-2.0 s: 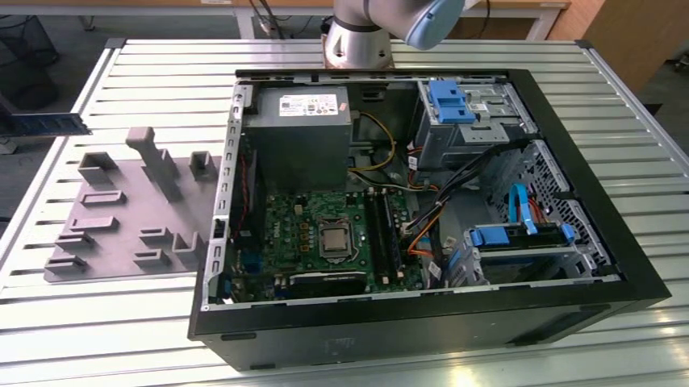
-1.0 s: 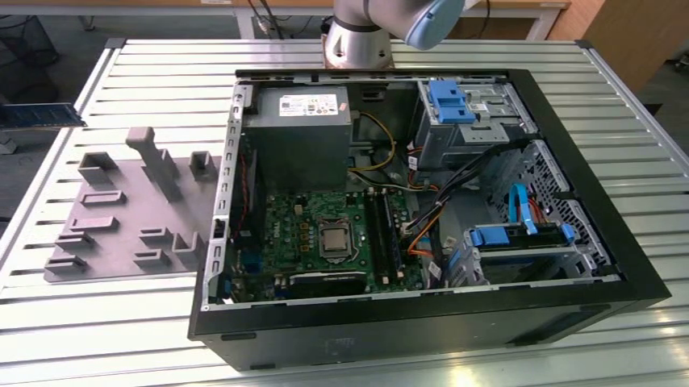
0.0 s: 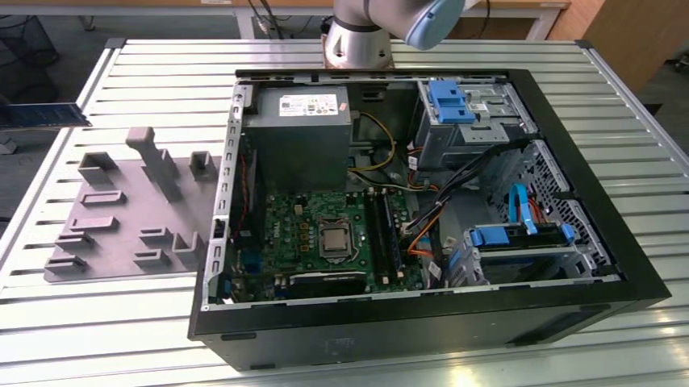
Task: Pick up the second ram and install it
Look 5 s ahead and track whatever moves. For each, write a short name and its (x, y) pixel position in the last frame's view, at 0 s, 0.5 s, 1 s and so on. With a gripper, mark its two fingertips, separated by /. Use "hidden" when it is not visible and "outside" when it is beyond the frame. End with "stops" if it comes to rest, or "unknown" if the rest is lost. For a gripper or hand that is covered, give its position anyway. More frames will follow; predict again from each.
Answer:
blue RAM stick: (2, 116) (5, 116) (8, 116) (11, 116) (14, 116) (17, 116) (20, 116) (25, 116) (29, 116) (33, 116) (36, 116)
gripper: (8, 140)/(6, 143) (11, 140)/(9, 143) (14, 140)/(12, 143) (16, 140)/(15, 143) (19, 140)/(17, 143) (22, 140)/(20, 143) (26, 140)/(24, 143) (30, 139)/(28, 142) (34, 139)/(33, 142) (38, 139)/(36, 142) (41, 139)/(40, 142)

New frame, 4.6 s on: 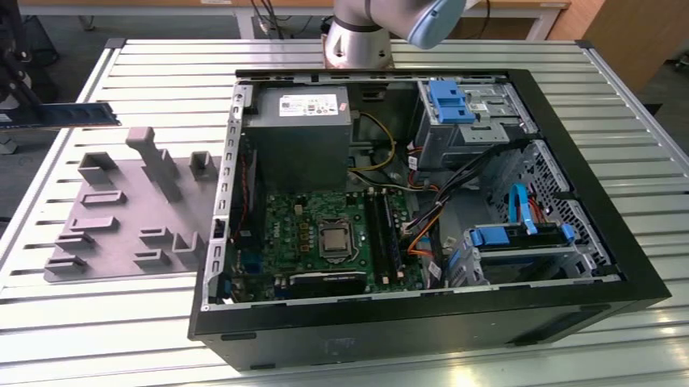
blue RAM stick: (33, 116) (37, 116) (41, 116) (45, 116) (49, 115) (53, 115) (58, 115) (64, 115) (69, 115) (74, 115) (78, 115)
gripper: (38, 139)/(37, 142) (42, 139)/(41, 142) (46, 138)/(45, 141) (50, 138)/(49, 141) (53, 138)/(52, 141) (57, 138)/(55, 141) (60, 138)/(59, 141) (66, 137)/(65, 140) (72, 137)/(71, 140) (76, 137)/(75, 140) (80, 137)/(79, 140)

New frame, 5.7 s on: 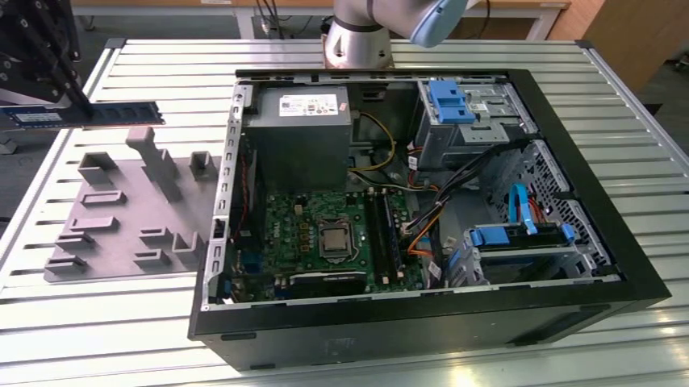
blue RAM stick: (83, 115) (86, 115) (90, 115) (94, 114) (97, 114) (100, 114) (105, 114) (109, 114) (113, 114) (116, 114) (120, 114)
gripper: (84, 137)/(83, 140) (87, 137)/(86, 139) (90, 136)/(89, 139) (93, 136)/(92, 139) (97, 136)/(96, 139) (100, 136)/(99, 139) (104, 136)/(103, 139) (108, 136)/(107, 139) (111, 135)/(110, 138) (115, 135)/(114, 138) (119, 135)/(118, 138)

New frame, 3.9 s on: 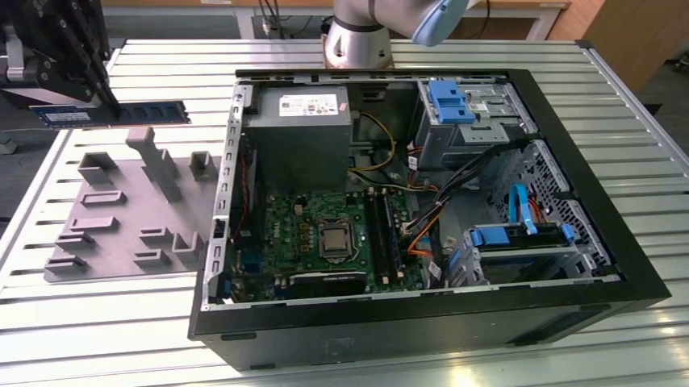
blue RAM stick: (112, 114) (116, 114) (119, 114) (123, 114) (126, 114) (129, 114) (133, 114) (136, 114) (137, 114) (140, 114) (146, 114)
gripper: (110, 135)/(109, 138) (114, 135)/(113, 138) (118, 135)/(117, 138) (121, 135)/(120, 138) (125, 135)/(124, 138) (128, 135)/(128, 138) (132, 134)/(131, 137) (135, 134)/(134, 137) (135, 134)/(134, 137) (136, 134)/(135, 137) (143, 134)/(142, 137)

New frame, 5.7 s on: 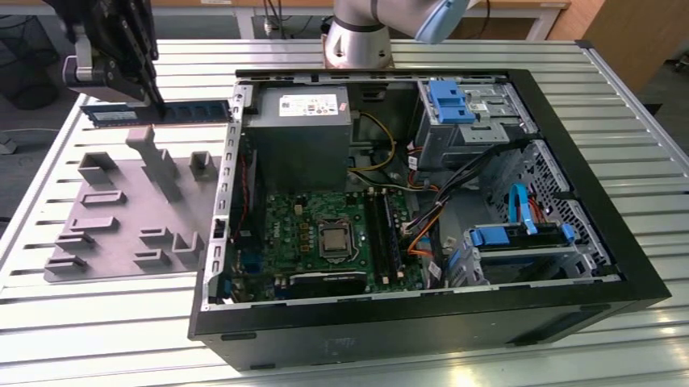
blue RAM stick: (158, 113) (166, 113) (173, 113) (181, 113) (188, 113) (194, 112) (199, 112) (205, 112) (210, 112) stops
gripper: (155, 133)/(154, 136) (162, 133)/(162, 136) (169, 133)/(169, 136) (176, 132)/(175, 135) (182, 132)/(181, 135) (188, 132)/(187, 134) (194, 131)/(194, 134) (200, 131)/(200, 134) (205, 131)/(204, 134) stops

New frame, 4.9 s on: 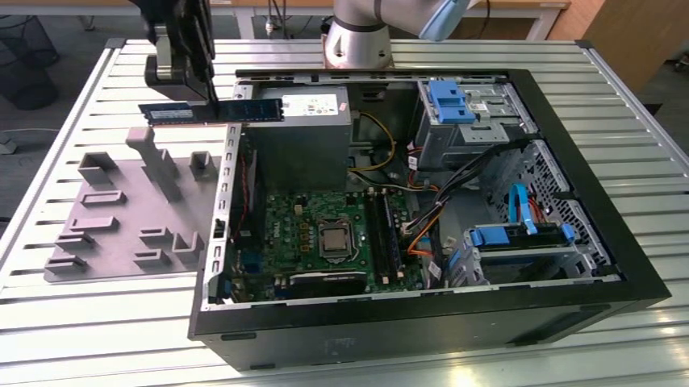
blue RAM stick: (214, 112) (218, 112) (223, 112) (228, 112) (234, 111) (235, 111) (239, 111) (249, 111) (257, 111) (263, 111) (266, 111)
gripper: (207, 131)/(207, 133) (211, 130)/(211, 133) (216, 130)/(216, 133) (221, 130)/(221, 133) (227, 130)/(227, 132) (228, 130)/(228, 132) (230, 129)/(230, 132) (241, 129)/(240, 132) (249, 128)/(249, 131) (256, 128)/(256, 131) (261, 128)/(261, 131)

